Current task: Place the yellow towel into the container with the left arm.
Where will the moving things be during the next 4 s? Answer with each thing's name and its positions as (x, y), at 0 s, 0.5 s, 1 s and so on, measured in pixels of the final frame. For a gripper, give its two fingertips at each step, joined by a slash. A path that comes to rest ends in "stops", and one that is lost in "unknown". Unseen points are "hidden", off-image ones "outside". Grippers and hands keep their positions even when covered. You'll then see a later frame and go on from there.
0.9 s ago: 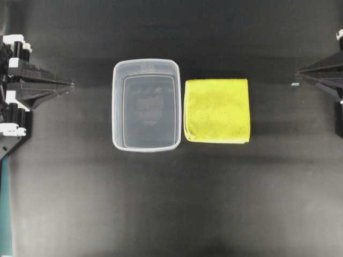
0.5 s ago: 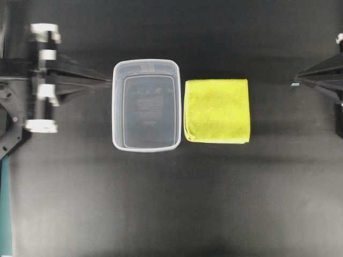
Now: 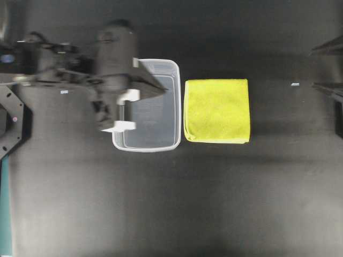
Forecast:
yellow towel: (217, 111) (217, 111) (217, 111) (204, 109) (182, 105) (160, 101) (149, 98) (147, 100) (149, 113)
left gripper: (166, 89)/(166, 92) (210, 67)/(207, 102) (210, 83)/(208, 108) (196, 89)/(195, 107) (173, 88)/(172, 100) (150, 86)/(149, 93) (136, 86)/(135, 90) (135, 87)/(135, 92) (147, 73)/(142, 111)
right gripper: (310, 53)/(312, 85) (328, 42)/(331, 81) (333, 39)/(336, 78) outside outside outside outside outside outside

